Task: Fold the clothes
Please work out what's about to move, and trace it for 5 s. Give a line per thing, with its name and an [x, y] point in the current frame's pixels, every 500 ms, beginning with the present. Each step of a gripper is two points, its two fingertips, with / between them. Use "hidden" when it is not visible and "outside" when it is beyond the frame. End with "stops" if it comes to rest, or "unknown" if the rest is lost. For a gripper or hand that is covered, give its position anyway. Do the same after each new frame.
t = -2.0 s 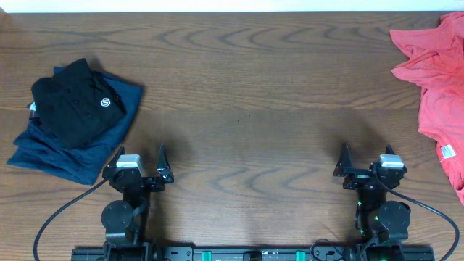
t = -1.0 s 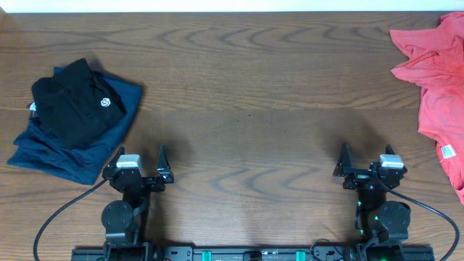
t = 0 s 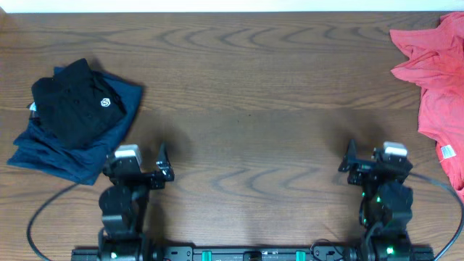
red t-shirt: [444, 88] [444, 88] [444, 88] [444, 88] [430, 87] [360, 77] [318, 71] [318, 71] [318, 71] [318, 71] [268, 79]
robot's left gripper: [127, 147]/[162, 143] [133, 134]/[167, 128] [139, 129]/[172, 123] [139, 129]/[172, 123] [139, 127]/[172, 121] [138, 122]/[171, 117] [153, 109]/[185, 106] [233, 97]/[260, 101] [271, 101]/[295, 101] [287, 100]/[287, 100] [202, 82]/[202, 82]
robot's right gripper: [351, 138]/[392, 144] [361, 105]/[399, 111] [386, 63]/[418, 67] [403, 71]/[423, 75] [390, 75]/[390, 75] [256, 38]/[267, 35] [332, 71]/[368, 71] [386, 100]/[423, 115] stops

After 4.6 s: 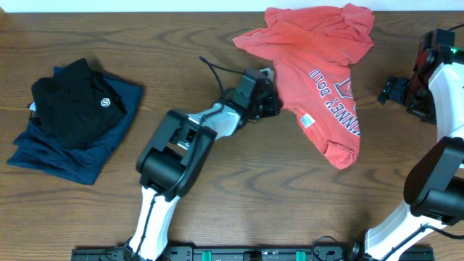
red t-shirt: [318, 71] [255, 80] [243, 83] [246, 87] [246, 94] [246, 94] [245, 95] [247, 98] [254, 109] [254, 109] [258, 111]
robot's left gripper: [280, 103]/[280, 103] [187, 77]/[188, 77] [184, 85]/[185, 85] [212, 164]/[218, 164] [194, 111]/[221, 108] [195, 112]/[215, 106] [213, 106]/[213, 106] [217, 148]/[218, 148] [202, 193]/[202, 193] [204, 181]/[205, 182] [205, 180]/[205, 180]
robot's right gripper: [385, 103]/[421, 119] [385, 103]/[421, 119] [379, 102]/[415, 116] [376, 99]/[411, 112] [375, 99]/[411, 112] [375, 99]/[411, 112] [375, 99]/[411, 112] [367, 99]/[401, 110] [320, 92]/[349, 97] [299, 81]/[321, 82] [310, 92]/[313, 92]

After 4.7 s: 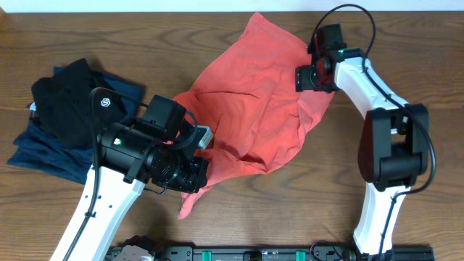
red t-shirt: [254, 109] [261, 113] [264, 114] [264, 114] [265, 114] [279, 111] [283, 94] [350, 124] [385, 146] stops
robot's left gripper: [205, 180]/[205, 181] [206, 177]/[207, 177] [205, 173]/[205, 173] [205, 171]/[206, 171] [205, 171]/[206, 171] [206, 147]/[206, 148] [167, 70]/[168, 70] [126, 69]/[127, 69] [190, 80]/[191, 80] [255, 132]/[276, 133] [284, 161]/[306, 162]
robot's right gripper: [297, 85]/[321, 85] [326, 98]/[330, 98] [371, 110]/[386, 114] [338, 107]/[356, 112] [343, 116]/[343, 116] [398, 124]/[398, 124] [449, 72]/[449, 72] outside outside stops

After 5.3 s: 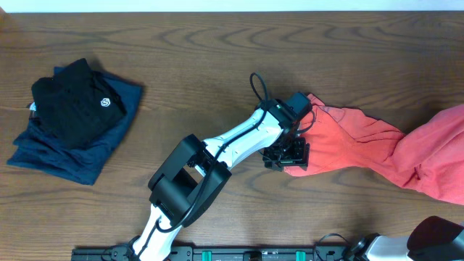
red t-shirt: [386, 149] [386, 149] [386, 149] [373, 149] [329, 133] [289, 95] [252, 42] [289, 36] [313, 112] [312, 115] [310, 110]
robot's left gripper: [285, 168]/[308, 168] [287, 164]/[305, 165] [295, 172]/[296, 172] [236, 104]/[237, 104] [165, 82]/[165, 82] [194, 42]/[194, 42] outside [173, 53]/[174, 53] [203, 174]/[204, 174] [205, 151]/[206, 151] [212, 128]/[214, 128]
robot's right gripper: outside outside outside outside outside [440, 44]/[440, 44] outside outside [436, 163]/[436, 163] [433, 156]/[433, 156] [428, 127]/[429, 128]

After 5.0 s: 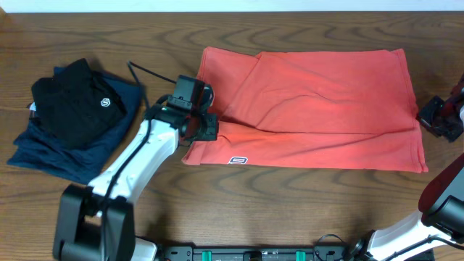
red t-shirt: [310, 110] [310, 110] [310, 110] [311, 110] [312, 110] [312, 109] [308, 112] [298, 119] [290, 127] [286, 131] [286, 131]
robot's left gripper: [212, 128]/[214, 128] [198, 128]/[225, 129] [197, 116]/[226, 117] [224, 105]/[225, 105] [223, 105]/[229, 106] [192, 127]/[202, 127] [196, 144]/[196, 144] [174, 170]/[174, 170] [166, 178]/[168, 178] [152, 159]/[179, 151] [153, 159]/[179, 151]
robot's right gripper: [428, 127]/[429, 128] [417, 137]/[424, 142] [403, 150]/[408, 155] [403, 150]/[408, 155] [403, 150]/[408, 155] [403, 150]/[408, 155] [402, 150]/[408, 155] [400, 152]/[406, 157] [393, 156]/[400, 161] [399, 137]/[409, 146] [389, 144]/[389, 144]

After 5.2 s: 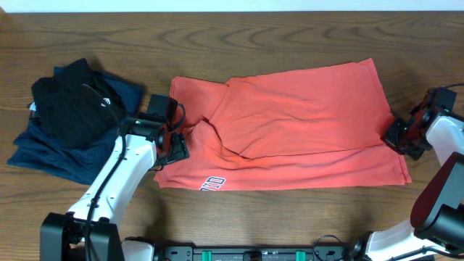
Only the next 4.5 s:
robot's left gripper: [153, 159]/[180, 151] [153, 159]/[180, 151] [153, 159]/[180, 151] [154, 106]/[184, 99] [174, 76]/[199, 69] [191, 72]/[215, 69] [199, 88]/[202, 87] [199, 85]/[200, 85] [198, 90]/[198, 90] [198, 92]/[199, 92]
robot's right gripper: [389, 144]/[389, 144] [402, 123]/[402, 123] [401, 122]/[406, 126] [387, 90]/[403, 98] [386, 89]/[404, 96] [386, 91]/[403, 98] [387, 91]/[403, 97] [382, 87]/[394, 91] [368, 45]/[384, 49] [358, 51]/[368, 53]

